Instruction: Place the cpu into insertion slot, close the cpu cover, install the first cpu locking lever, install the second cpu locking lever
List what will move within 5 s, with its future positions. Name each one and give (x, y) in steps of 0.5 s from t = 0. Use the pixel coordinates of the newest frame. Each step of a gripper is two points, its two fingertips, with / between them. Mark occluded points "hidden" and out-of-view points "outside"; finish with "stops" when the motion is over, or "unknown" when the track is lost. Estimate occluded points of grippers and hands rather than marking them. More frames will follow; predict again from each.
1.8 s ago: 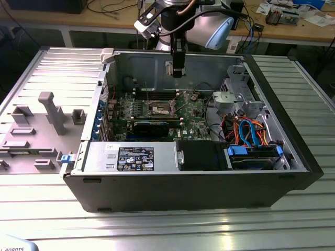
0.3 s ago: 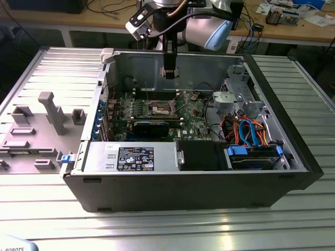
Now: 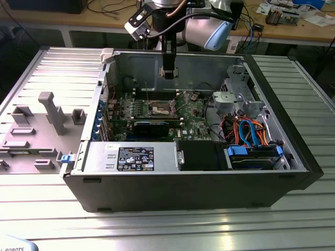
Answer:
silver CPU chip: (169, 72) (169, 72) (169, 73) (169, 74) (169, 75) (169, 76) (168, 77) (168, 78) (168, 80) (168, 81) (168, 82)
gripper: (169, 78)/(169, 68) (169, 78)/(169, 68) (169, 79)/(169, 69) (169, 79)/(169, 69) (169, 80)/(169, 70) (169, 81)/(169, 72) (168, 83)/(169, 73) (168, 84)/(169, 74) (168, 85)/(168, 76) (168, 87)/(168, 77) (168, 88)/(168, 78)

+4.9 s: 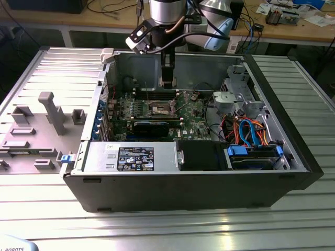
silver CPU chip: (168, 82) (168, 83) (167, 84) (167, 84) (167, 85) (167, 85) (167, 85) (167, 87) (167, 88) stops
gripper: (168, 88)/(168, 78) (168, 89)/(168, 79) (168, 90)/(168, 80) (168, 90)/(168, 81) (168, 91)/(168, 81) (168, 91)/(168, 81) (168, 91)/(168, 81) (167, 92)/(167, 82) (167, 93)/(167, 84) stops

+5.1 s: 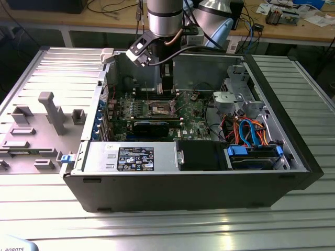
silver CPU chip: (166, 89) (166, 90) (166, 91) (166, 93) (165, 95) (164, 97) (164, 98) (164, 98) (164, 98) (164, 100) (162, 103)
gripper: (167, 95)/(166, 85) (167, 95)/(166, 85) (166, 96)/(166, 86) (166, 98)/(165, 88) (166, 101)/(165, 92) (165, 104)/(165, 94) (165, 104)/(165, 94) (165, 104)/(165, 94) (165, 104)/(165, 94) (165, 105)/(165, 96) (163, 108)/(162, 99)

